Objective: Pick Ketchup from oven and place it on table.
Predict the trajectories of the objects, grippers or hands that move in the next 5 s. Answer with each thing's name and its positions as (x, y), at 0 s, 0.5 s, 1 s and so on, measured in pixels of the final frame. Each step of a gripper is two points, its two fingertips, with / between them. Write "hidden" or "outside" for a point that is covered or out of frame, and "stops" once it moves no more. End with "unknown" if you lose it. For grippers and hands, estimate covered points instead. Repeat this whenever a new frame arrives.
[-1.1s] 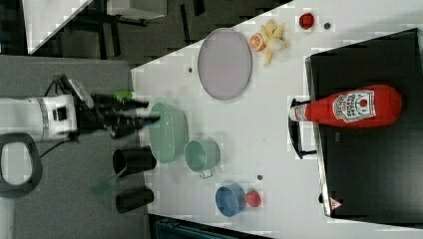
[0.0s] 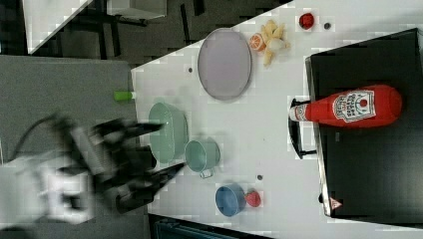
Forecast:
red plush ketchup bottle: (354, 108) (354, 108) (354, 108) (355, 109) (358, 111) (325, 107) (286, 103) (187, 103) (164, 114) (213, 133) (226, 136)
black robot gripper: (165, 125)/(187, 163) (223, 115)/(244, 150) (281, 105)/(302, 137) (325, 100)/(341, 129) (350, 101)/(357, 128) (319, 96)/(325, 125) (282, 91)/(289, 122) (187, 96)/(201, 114) (165, 110)/(181, 120) (210, 127)/(222, 137) (200, 116)/(215, 130)

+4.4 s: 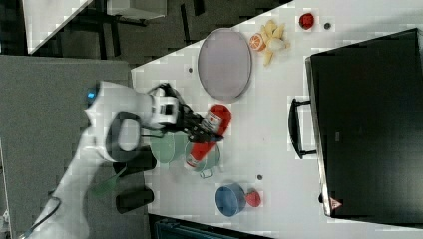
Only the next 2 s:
red plush ketchup bottle: (210, 132) (223, 136) (236, 139) (249, 143) (250, 143)
black robot gripper: (211, 129)/(224, 138) (202, 118)/(216, 131) (192, 107)/(208, 125) (182, 97)/(201, 118) (89, 96)/(110, 123)

